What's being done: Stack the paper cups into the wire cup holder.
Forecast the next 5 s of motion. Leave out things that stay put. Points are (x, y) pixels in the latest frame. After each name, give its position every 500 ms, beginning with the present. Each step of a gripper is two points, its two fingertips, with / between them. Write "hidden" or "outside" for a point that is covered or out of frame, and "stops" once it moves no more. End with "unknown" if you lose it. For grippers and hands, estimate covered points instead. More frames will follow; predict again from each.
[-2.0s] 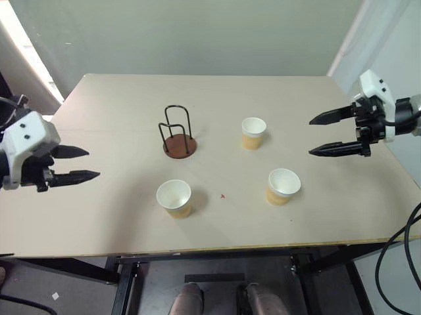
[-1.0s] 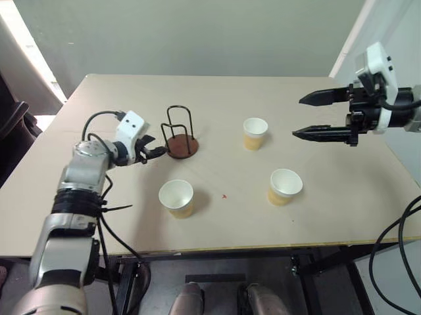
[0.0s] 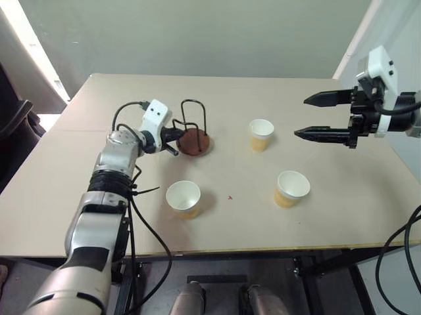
wire cup holder with wooden base: (192, 130) (232, 156) (241, 193) (232, 195) stops
yellow and white paper cup: (289, 188) (289, 188) (289, 188) (289, 188) (289, 188) (289, 188) (289, 188) (289, 188) (285, 161) (247, 152) (241, 161)
left gripper: (184, 131)/(185, 134) (222, 150)/(223, 154) (232, 180)/(233, 186) (236, 180)/(232, 193) (234, 177)/(227, 196) (217, 165)/(212, 186) (210, 139)/(207, 166) (220, 155)/(219, 181) (212, 156)/(212, 181) (203, 158)/(204, 182) (197, 159)/(199, 183)
right gripper: (303, 102)/(293, 133) (296, 146)/(301, 182) (293, 165)/(301, 203) (294, 165)/(300, 203) (295, 169)/(301, 205) (293, 180)/(294, 211) (289, 181)/(289, 211) (285, 184)/(286, 200) (288, 165)/(285, 171) (261, 151)/(254, 165) (251, 163)/(246, 175)

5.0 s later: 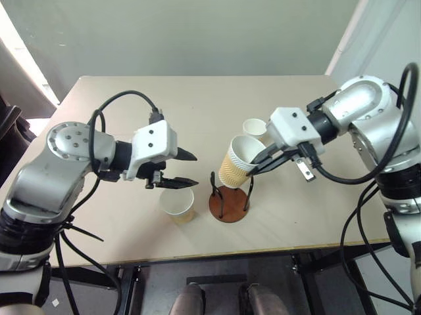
yellow and white paper cup: (241, 161) (230, 192) stops
yellow and white paper cup: (257, 135) (257, 135) (257, 135) (257, 135) (253, 128) (244, 130) (237, 154) (233, 169) (227, 181) (228, 186) (228, 186)
left gripper: (197, 159)/(199, 183) (195, 147)/(199, 169) (204, 133)/(212, 150) (197, 138)/(206, 156) (197, 130)/(206, 150) (182, 144)/(187, 167) (170, 168)/(172, 192) (165, 177)/(167, 202) (166, 178)/(168, 203) (164, 161)/(164, 182) (179, 177)/(174, 195)
right gripper: (251, 163)/(246, 175) (231, 146)/(245, 173) (252, 118)/(245, 135) (247, 132)/(244, 143) (251, 128)/(247, 135) (247, 130)/(242, 139) (242, 154)/(237, 165) (237, 168)/(238, 179) (231, 173)/(242, 185) (229, 127)/(235, 151) (232, 150)/(237, 173)

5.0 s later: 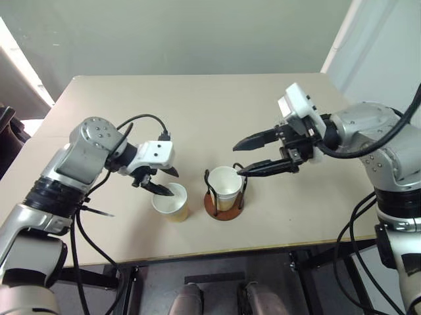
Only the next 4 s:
yellow and white paper cup: (171, 202) (170, 198) (188, 178) (211, 169) (228, 168) (233, 176) (239, 183) (233, 183) (229, 180)
left gripper: (179, 177)/(174, 195) (178, 181)/(179, 186) (198, 161)/(198, 166) (223, 152)/(222, 157) (240, 151)/(240, 157) (245, 157)/(241, 166) (237, 146)/(224, 167) (175, 124)/(176, 146) (68, 136)/(92, 143)
right gripper: (232, 150)/(237, 173) (241, 144)/(245, 169) (269, 141)/(273, 166) (295, 141)/(297, 166) (311, 141)/(313, 166) (311, 141)/(312, 166) (302, 139)/(305, 164) (299, 127)/(299, 147) (308, 103)/(296, 113)

